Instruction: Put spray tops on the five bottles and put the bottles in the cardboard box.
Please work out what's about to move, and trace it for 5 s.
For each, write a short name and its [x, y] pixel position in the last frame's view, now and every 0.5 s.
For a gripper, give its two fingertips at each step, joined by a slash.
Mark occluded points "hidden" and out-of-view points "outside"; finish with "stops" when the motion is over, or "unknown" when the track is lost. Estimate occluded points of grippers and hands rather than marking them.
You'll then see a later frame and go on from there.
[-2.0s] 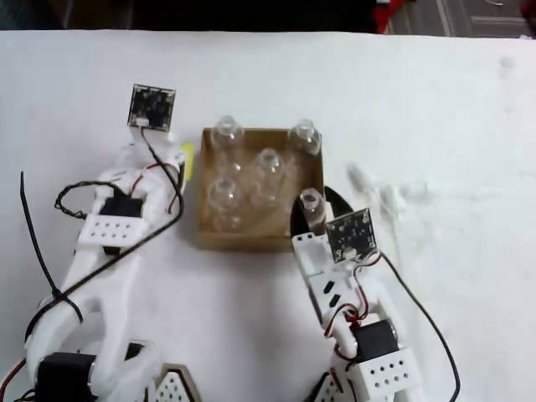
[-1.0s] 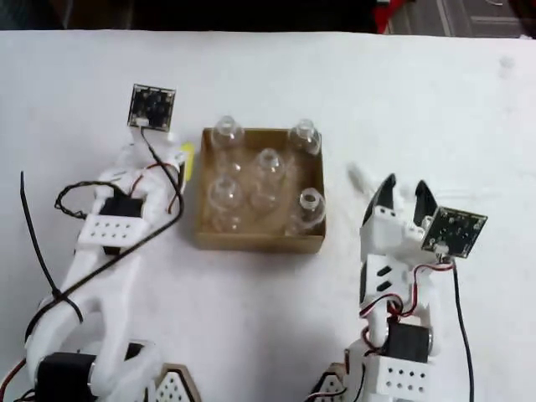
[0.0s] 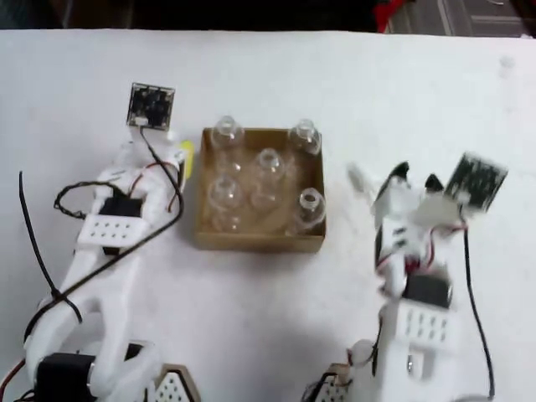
white spray top: hidden hidden [145, 157] [147, 156] hidden hidden hidden hidden hidden hidden [119, 65]
left gripper: [171, 149]/[188, 148] [168, 152]/[185, 152] [145, 142]/[165, 144] [135, 125]/[155, 125] [140, 137]/[160, 137] [142, 137]/[161, 137] [145, 138]/[161, 138] [148, 122]/[165, 122] [152, 94]/[170, 94] [110, 32]/[131, 29] [106, 34]/[134, 35]
right gripper: [406, 162]/[432, 174] [396, 167]/[418, 178] [396, 164]/[417, 176] stops

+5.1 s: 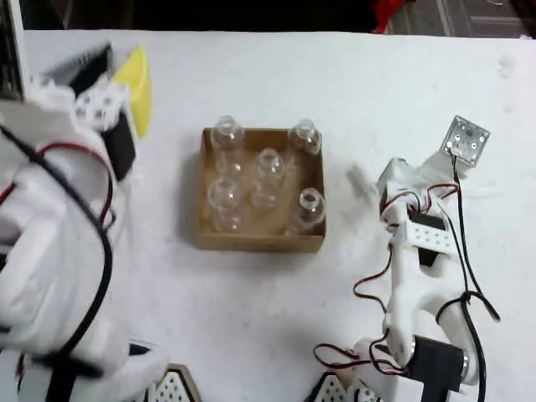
white spray top: [119, 65] [132, 74] [147, 22] [193, 15] [193, 13] [178, 8] [179, 13] [188, 15] [210, 52] [222, 78] [217, 88]
left gripper: [110, 44]/[141, 46] [122, 53]/[150, 54] [135, 2]/[162, 2] [186, 0]/[206, 0] [186, 0]/[207, 0] [169, 0]/[190, 0] [171, 0]/[192, 0] [178, 0]/[198, 0] [203, 36]/[222, 37] [216, 61]/[234, 63] [211, 71]/[229, 74]

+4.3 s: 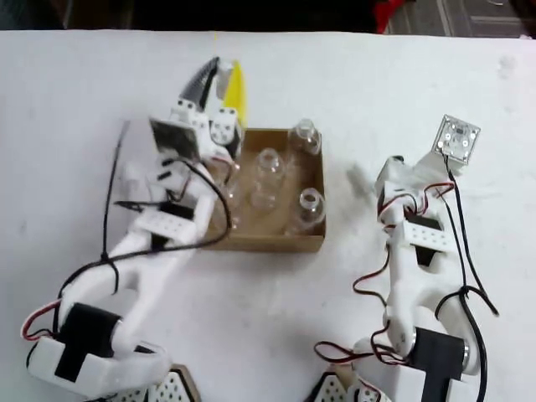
white spray top: [224, 74] [219, 84] [215, 94] [210, 104] [213, 116] [220, 130] hidden hidden hidden hidden hidden
left gripper: [218, 57]/[236, 59] [213, 67]/[231, 70] [208, 77]/[226, 80] [204, 87]/[221, 90] [202, 87]/[233, 89] [191, 78]/[227, 78] [193, 88]/[229, 88] [199, 103]/[233, 103] [205, 111]/[231, 112] [206, 110]/[228, 110] [213, 111]/[232, 113]

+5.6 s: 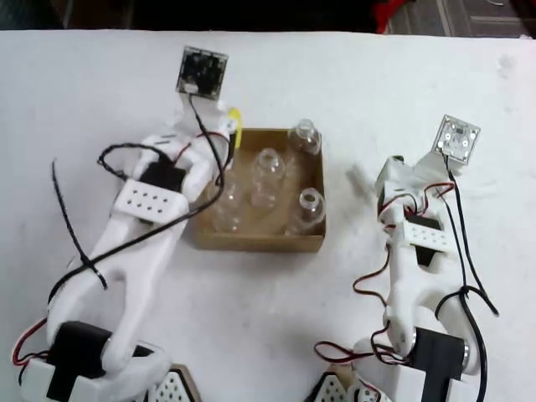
left gripper: [218, 108]/[235, 109] [218, 109]/[235, 110] [210, 105]/[243, 109] [169, 95]/[236, 111] [72, 112]/[140, 115] [79, 135]/[138, 136] [85, 159]/[136, 158] [93, 177]/[135, 175] [104, 176]/[133, 174] [111, 175]/[133, 173] [111, 173]/[136, 170]

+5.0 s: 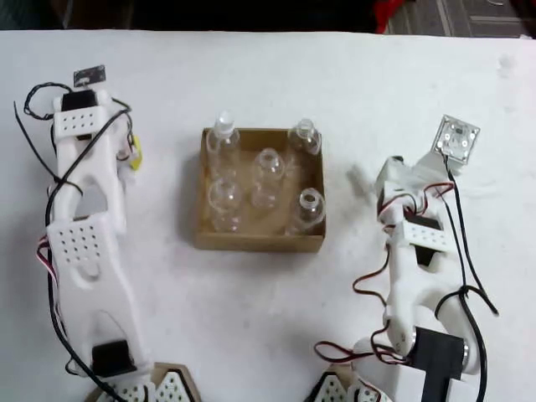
white spray top: [126, 178] [127, 178] [124, 178] [123, 178] [121, 178] [129, 138] [118, 91] [148, 111] [165, 87] [212, 109] [211, 130]
left gripper: [111, 173]/[136, 170] [111, 173]/[147, 165] [113, 178]/[131, 177] [112, 178]/[130, 178] [111, 179]/[129, 178] [119, 130]/[142, 127] [107, 91]/[137, 89] [133, 110]/[162, 110] [148, 76]/[177, 77] [200, 91]/[227, 98] [198, 117]/[224, 125]

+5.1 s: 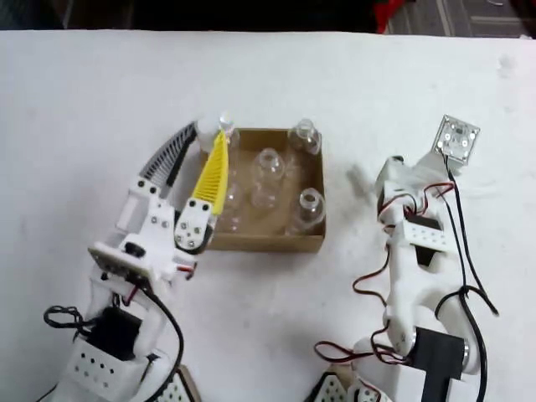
white spray top: [209, 134] [215, 144] [217, 153] [213, 158] [213, 165] [217, 172] [221, 180] [222, 182] [222, 182] [217, 178] [215, 175]
left gripper: [195, 122]/[222, 130] [204, 134]/[229, 141] [207, 145]/[231, 150] [204, 153]/[226, 157] [204, 159]/[233, 167] [207, 164]/[248, 180] [210, 170]/[263, 193] [209, 169]/[256, 187] [206, 166]/[244, 176] [207, 164]/[232, 168] [206, 163]/[229, 166]

